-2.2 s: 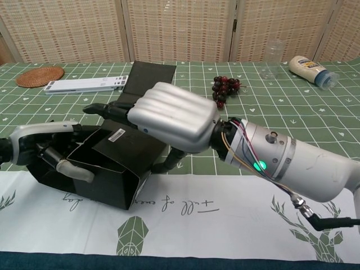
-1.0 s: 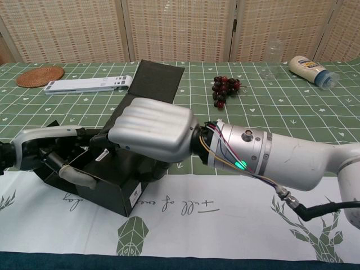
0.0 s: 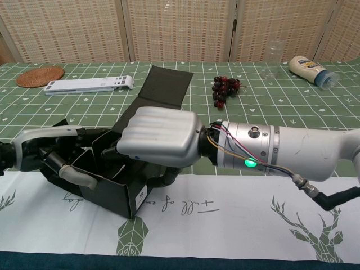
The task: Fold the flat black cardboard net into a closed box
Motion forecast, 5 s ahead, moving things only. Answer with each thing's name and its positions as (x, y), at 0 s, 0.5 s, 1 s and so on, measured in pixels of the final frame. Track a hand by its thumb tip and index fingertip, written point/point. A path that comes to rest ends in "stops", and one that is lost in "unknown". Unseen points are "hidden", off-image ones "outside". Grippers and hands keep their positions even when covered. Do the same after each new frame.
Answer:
black cardboard box: (118, 156) (123, 158) (126, 158) (131, 151) (134, 147) (134, 147) (129, 146) (109, 141) (107, 143) (106, 144) (108, 136)
left robot hand: (96, 184)/(110, 132) (96, 182)/(113, 131) (96, 180)/(114, 130) (98, 176)/(116, 126) (94, 163)/(118, 119) (81, 144)/(108, 105) (69, 132)/(97, 94) (59, 128)/(88, 91) (57, 128)/(87, 91) (56, 128)/(86, 91) (46, 117)/(72, 79)
right robot hand: (148, 183)/(104, 159) (145, 184)/(112, 167) (145, 183)/(116, 169) (160, 172)/(106, 148) (174, 159)/(109, 115) (201, 157)/(146, 95) (210, 159)/(166, 106) (166, 141)/(135, 90) (166, 158)/(144, 103) (158, 169)/(146, 114) (147, 166)/(145, 112)

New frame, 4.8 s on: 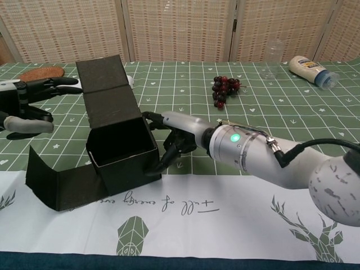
black cardboard box: (106, 144) (111, 125) (133, 74) (135, 57) (131, 67) (137, 78) (138, 91) (141, 115) (142, 132) (145, 135) (145, 136)
left robot hand: (52, 128)/(82, 91) (35, 100)/(57, 61) (26, 85)/(31, 41) (45, 85)/(42, 32) (74, 88)/(71, 24) (84, 91)/(90, 30) (91, 114)/(107, 69) (93, 143)/(111, 104) (101, 167)/(119, 129) (107, 172)/(124, 139) (111, 178)/(127, 148)
right robot hand: (147, 173)/(141, 116) (147, 155)/(151, 106) (165, 110)/(178, 68) (164, 96)/(183, 56) (153, 109)/(172, 67) (151, 121)/(168, 77) (154, 133)/(168, 88) (164, 154)/(170, 106) (166, 173)/(170, 122) (168, 177)/(172, 125) (168, 179)/(171, 126)

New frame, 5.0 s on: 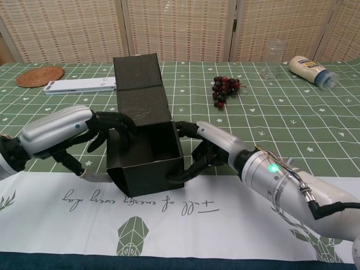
left robot hand: (111, 178)/(127, 148) (113, 180)/(128, 151) (114, 183)/(128, 154) (115, 184)/(128, 156) (115, 183)/(126, 153) (115, 180)/(125, 150) (120, 182)/(126, 152) (122, 185)/(126, 157) (121, 189)/(125, 163) (119, 189)/(123, 163) (112, 182)/(119, 151)
right robot hand: (168, 179)/(171, 126) (168, 181)/(171, 127) (170, 184)/(172, 129) (171, 186)/(173, 131) (172, 188)/(173, 132) stops

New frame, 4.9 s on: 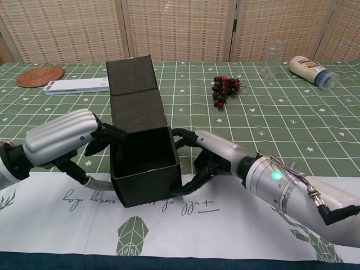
black cardboard box: (142, 140) (134, 138) (136, 138) (136, 135) (131, 130) (133, 129) (133, 129) (134, 128) (135, 124) (135, 120) (135, 108)
left robot hand: (115, 187)/(119, 161) (100, 161)/(121, 114) (86, 145)/(104, 90) (73, 133)/(86, 77) (66, 147)/(79, 91) (71, 172)/(84, 115) (102, 182)/(105, 129) (118, 174)/(112, 124) (117, 164)/(115, 119) (123, 164)/(117, 119) (119, 154)/(116, 110)
right robot hand: (170, 192)/(172, 133) (170, 186)/(167, 125) (170, 185)/(167, 125) (164, 181)/(164, 122) (169, 154)/(169, 95) (189, 119)/(188, 59) (209, 92)/(208, 34) (217, 90)/(216, 34) (223, 90)/(221, 36) (230, 93)/(228, 44) (230, 99)/(230, 64)

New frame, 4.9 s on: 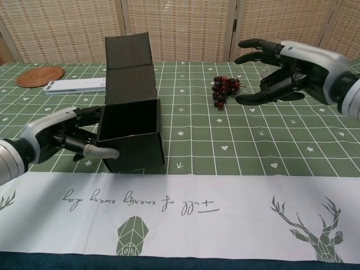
black cardboard box: (132, 110) (151, 101) (161, 102) (159, 115) (153, 130) (143, 132) (138, 134) (138, 135) (140, 136) stops
left robot hand: (118, 154)/(114, 112) (125, 155)/(125, 100) (136, 165)/(138, 109) (140, 165)/(139, 114) (138, 157)/(132, 114) (137, 150)/(121, 112) (127, 151)/(110, 109) (89, 152)/(85, 105) (77, 151)/(77, 102) (62, 144)/(65, 89) (54, 141)/(58, 84)
right robot hand: (236, 99)/(235, 61) (204, 98)/(210, 74) (192, 88)/(188, 59) (163, 78)/(165, 48) (142, 86)/(147, 64) (148, 110)/(147, 94) (148, 121)/(147, 101) (147, 134)/(144, 109) (155, 139)/(145, 110) (156, 141)/(148, 112) (158, 141)/(151, 115)

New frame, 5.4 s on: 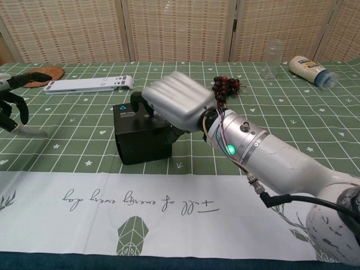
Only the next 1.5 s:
left robot hand: (47, 134)/(51, 78) (42, 122)/(44, 64) outside outside
right robot hand: (161, 142)/(152, 115) (164, 127)/(150, 91) (276, 91)/(260, 59) outside

